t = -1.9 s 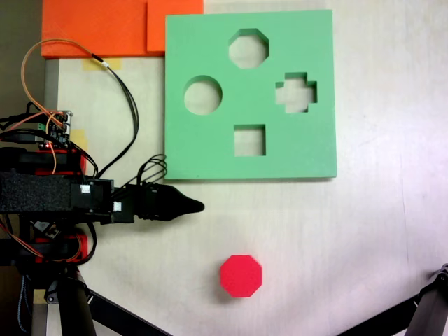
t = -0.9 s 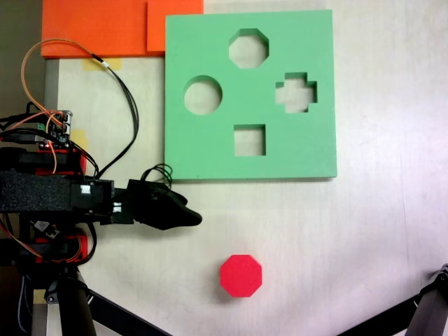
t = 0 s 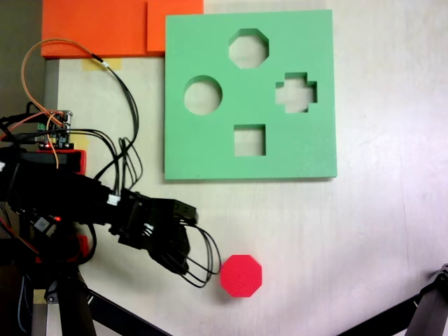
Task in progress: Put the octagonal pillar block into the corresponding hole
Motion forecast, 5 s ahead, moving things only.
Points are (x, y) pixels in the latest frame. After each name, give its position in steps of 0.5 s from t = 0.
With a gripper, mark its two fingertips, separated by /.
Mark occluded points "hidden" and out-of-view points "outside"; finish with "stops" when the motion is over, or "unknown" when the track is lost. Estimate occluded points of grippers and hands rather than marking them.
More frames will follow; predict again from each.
red octagonal pillar block: (241, 276) (241, 276) (241, 276) (241, 276) (241, 274) (225, 258) (227, 205) (235, 101) (226, 57) (240, 42) (243, 43)
gripper: (207, 257)/(180, 222) (256, 303)/(207, 236) (264, 302)/(216, 238) (267, 302)/(221, 242) (249, 284)/(218, 244) (230, 271)/(200, 233) (236, 222)/(197, 191) (249, 101)/(202, 88) (250, 54)/(204, 46) (265, 41)/(220, 32) (268, 42)/(224, 33)

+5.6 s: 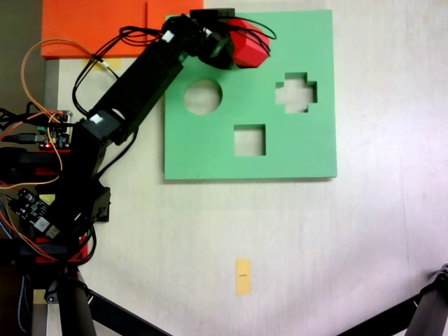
red octagonal pillar block: (245, 44) (244, 43) (242, 43) (241, 42) (242, 43) (245, 43) (247, 43) (248, 43) (239, 41) (228, 39) (244, 45)
gripper: (268, 41)/(224, 34) (265, 43)/(221, 36) (276, 50)/(232, 41) (267, 42)/(222, 34) (266, 46)/(221, 39) (269, 46)/(225, 39) (281, 50)/(238, 40) (285, 46)/(242, 37) (277, 41)/(232, 32) (271, 39)/(225, 31) (284, 38)/(239, 34)

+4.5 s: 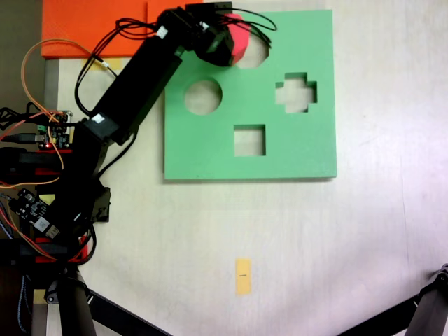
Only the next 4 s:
red octagonal pillar block: (228, 39) (244, 45) (248, 42) stops
gripper: (271, 39)/(225, 31) (284, 38)/(239, 34) (288, 35)/(243, 31) (289, 43)/(241, 39) (297, 56)/(221, 50) (273, 202)/(218, 192) (212, 205)/(185, 206) (204, 203)/(177, 204) (204, 203)/(177, 204)

